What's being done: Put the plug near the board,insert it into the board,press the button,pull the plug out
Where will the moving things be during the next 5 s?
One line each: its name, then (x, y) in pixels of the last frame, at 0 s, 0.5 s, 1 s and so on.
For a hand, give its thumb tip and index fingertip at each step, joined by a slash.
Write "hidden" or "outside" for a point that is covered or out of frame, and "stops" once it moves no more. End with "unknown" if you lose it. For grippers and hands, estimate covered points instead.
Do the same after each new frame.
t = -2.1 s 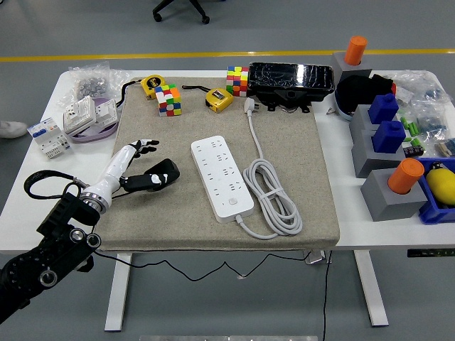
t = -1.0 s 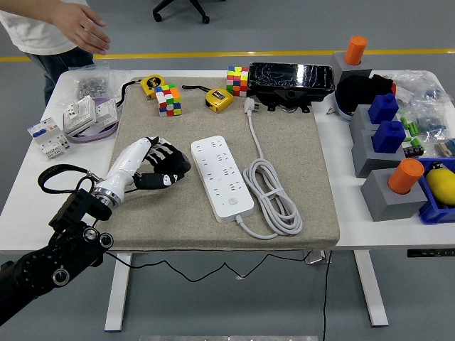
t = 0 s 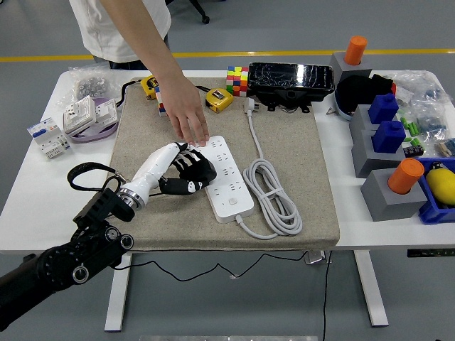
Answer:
left robot hand: (208, 183)/(200, 155) (205, 185)/(199, 157) (206, 189)/(202, 155) (208, 178)/(197, 135) (205, 200)/(201, 160) (210, 205)/(206, 168) (221, 200)/(217, 166) (232, 194)/(227, 161) (232, 190)/(227, 158) (244, 200)/(242, 169) (242, 228)/(243, 194)

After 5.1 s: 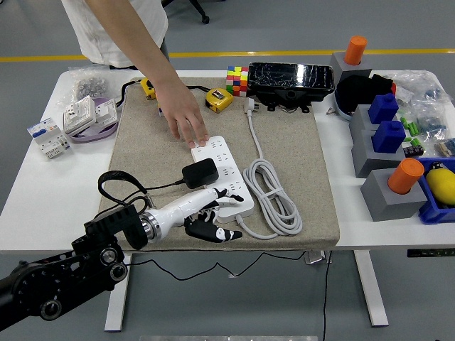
left robot hand: (242, 234)/(243, 200) (235, 234)/(235, 201) (235, 234)/(235, 200) (237, 189)/(233, 170) (238, 202)/(235, 182) (235, 225)/(235, 198) (229, 232)/(233, 200) (230, 219)/(233, 189) (225, 184)/(223, 158) (213, 175)/(208, 144) (212, 186)/(203, 152)
human hand on the left: (200, 118)/(208, 139) (200, 118)/(208, 139) (200, 118)/(208, 139) (111, 55)/(103, 69) (19, 17)/(14, 23) (28, 6)/(22, 11) outside (16, 9)/(13, 12) (39, 4)/(34, 7) (37, 4)/(31, 7) (33, 6)/(26, 9)
human hand on the right: outside outside outside outside (169, 10)/(174, 16) (136, 8)/(143, 15) (139, 13)/(147, 21) (167, 66)/(180, 78) (182, 126)/(196, 141) (186, 128)/(197, 141) (183, 130)/(196, 143)

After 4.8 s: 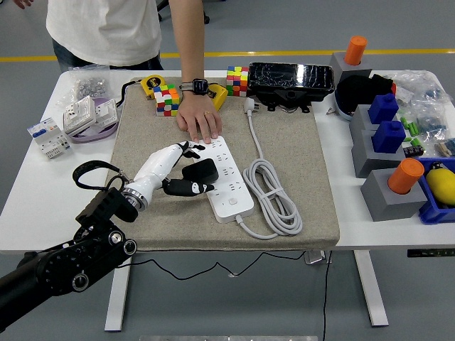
black power adapter plug: (200, 173) (201, 173) (190, 164) (170, 164) (164, 175) stops
left robot hand: (214, 187)/(205, 148) (209, 185)/(201, 158) (200, 175)/(192, 150) (180, 173)/(171, 146) (175, 182)/(164, 147) (168, 149)/(152, 119) (163, 127)/(149, 104) (165, 124)/(151, 100) (165, 126)/(153, 103) (168, 136)/(158, 115) (164, 156)/(154, 136)
right robot hand: outside outside outside outside outside (437, 340)/(435, 338) (435, 340)/(432, 337) (434, 340)/(431, 330) (431, 340)/(428, 331) (428, 340)/(425, 335) outside
human hand on the left: (31, 5)/(23, 9) (37, 6)/(30, 10) (43, 8)/(36, 11) outside outside outside outside outside outside outside outside
human hand on the right: (183, 130)/(196, 143) (183, 131)/(196, 143) (177, 123)/(190, 136) (166, 112)/(181, 124) outside outside outside outside outside outside outside

